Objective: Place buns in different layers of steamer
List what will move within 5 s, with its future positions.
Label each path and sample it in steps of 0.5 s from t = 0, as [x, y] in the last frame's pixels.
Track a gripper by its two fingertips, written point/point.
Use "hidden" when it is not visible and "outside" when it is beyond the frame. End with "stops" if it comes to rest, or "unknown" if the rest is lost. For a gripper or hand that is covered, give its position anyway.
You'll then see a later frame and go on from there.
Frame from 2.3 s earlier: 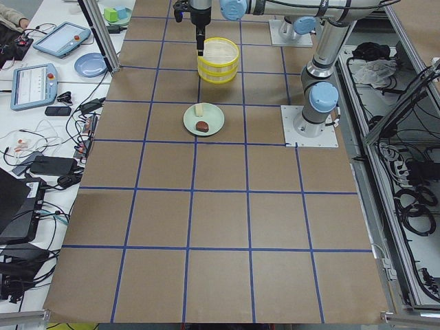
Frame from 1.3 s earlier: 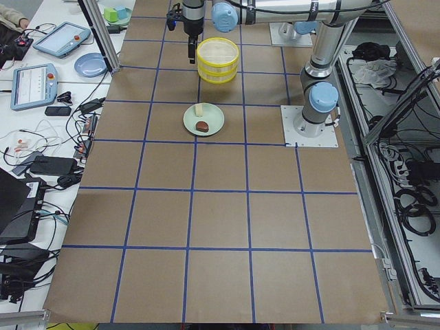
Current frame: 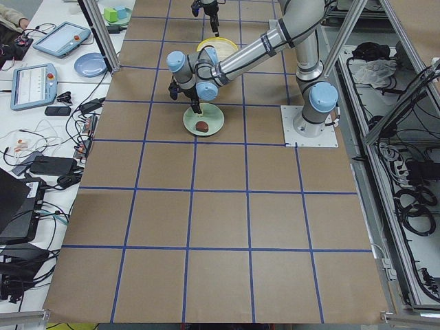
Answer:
white bun: [199, 110] [198, 109] [196, 109] [193, 105] [193, 94] [197, 81] [202, 68] [204, 61] hidden hidden hidden
yellow steamer layer: [218, 55] [218, 55] [217, 53] [214, 40] [210, 24] hidden hidden hidden hidden [218, 20] [213, 46]
left gripper: [198, 113]/[198, 107] [197, 111]/[197, 106] [195, 110]/[195, 106] [193, 106]/[193, 101] [194, 94]/[194, 89] [202, 77]/[202, 73] [211, 61]/[211, 56] [210, 63]/[210, 58] [198, 84]/[198, 79] [191, 105]/[191, 100] [198, 124]/[198, 118]
right gripper: [217, 36]/[217, 32] [217, 41]/[216, 37] [215, 40]/[215, 37] [213, 28]/[212, 25] [210, 12]/[210, 10] outside outside outside outside outside [212, 33]/[211, 31]

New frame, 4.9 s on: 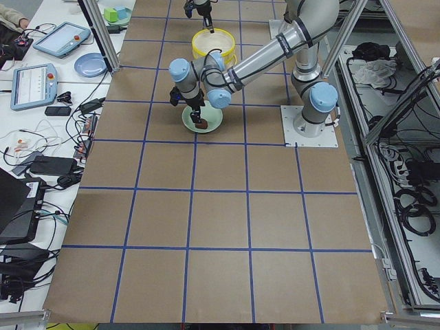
brown bun: [201, 124] [202, 123] [202, 122] [201, 120] [195, 108] [195, 89] [204, 63] [212, 43] [219, 46] [221, 47] [221, 49]
yellow steamer layer: [213, 46] [215, 49] [217, 51] [218, 54] stops
left gripper: [198, 124]/[198, 118] [200, 124]/[199, 118] [201, 125]/[201, 119] [201, 123]/[201, 117] [193, 110]/[194, 105] [194, 91]/[194, 86] [203, 65]/[203, 60] [212, 45]/[212, 40] [220, 48]/[220, 43] [223, 51]/[222, 45] [221, 54]/[220, 48]

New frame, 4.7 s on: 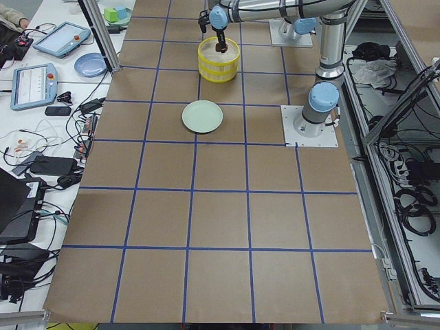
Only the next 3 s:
left gripper: [223, 52]/[223, 46] [219, 54]/[219, 49] [215, 56]/[214, 51] [203, 62]/[203, 57] [199, 61]/[199, 56] [201, 56]/[202, 50] [203, 52]/[203, 47]

